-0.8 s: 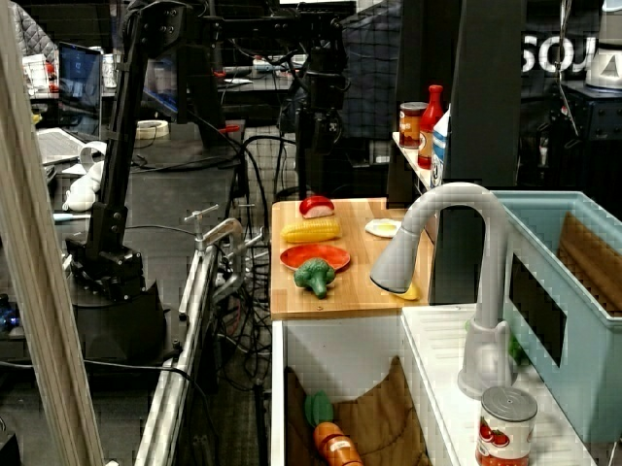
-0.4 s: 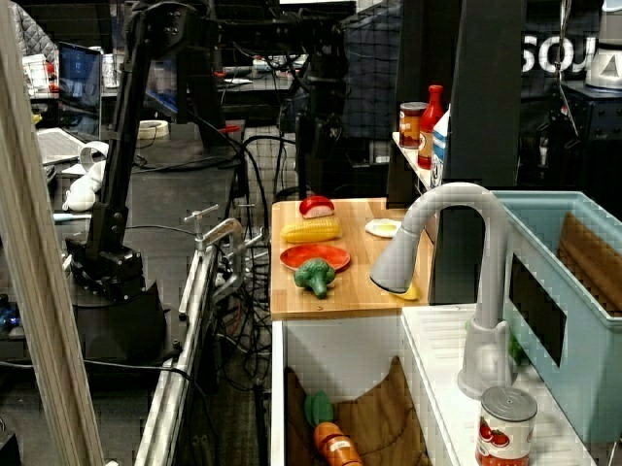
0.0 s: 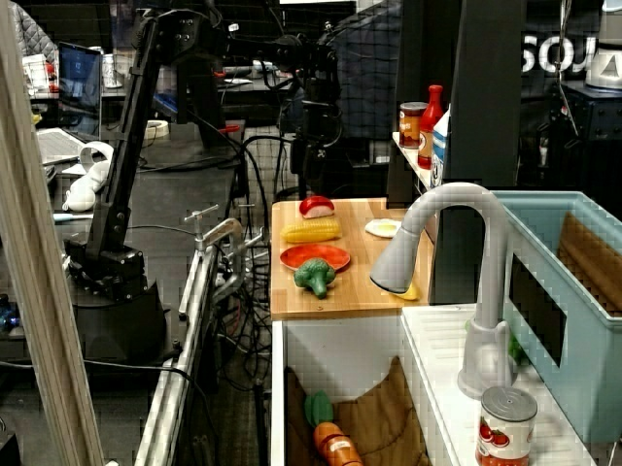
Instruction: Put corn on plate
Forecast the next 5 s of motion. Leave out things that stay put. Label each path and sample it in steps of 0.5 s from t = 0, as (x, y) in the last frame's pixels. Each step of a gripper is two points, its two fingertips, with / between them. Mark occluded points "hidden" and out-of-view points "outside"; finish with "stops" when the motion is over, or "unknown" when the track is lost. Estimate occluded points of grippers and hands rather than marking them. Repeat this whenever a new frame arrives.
yellow corn cob: (311, 230) (311, 230) (311, 230) (311, 230) (311, 230) (311, 232) (310, 235) (310, 231) (311, 221) (298, 234) (290, 253)
black robot gripper: (311, 181)/(295, 172) (301, 190)/(288, 182) (307, 203)/(293, 195) (318, 203)/(304, 195) (320, 201)/(309, 191) (320, 218)/(309, 206) (319, 237)/(307, 224) (318, 234)/(306, 221) (320, 224)/(308, 212) (311, 233)/(298, 221) (300, 249)/(286, 238)

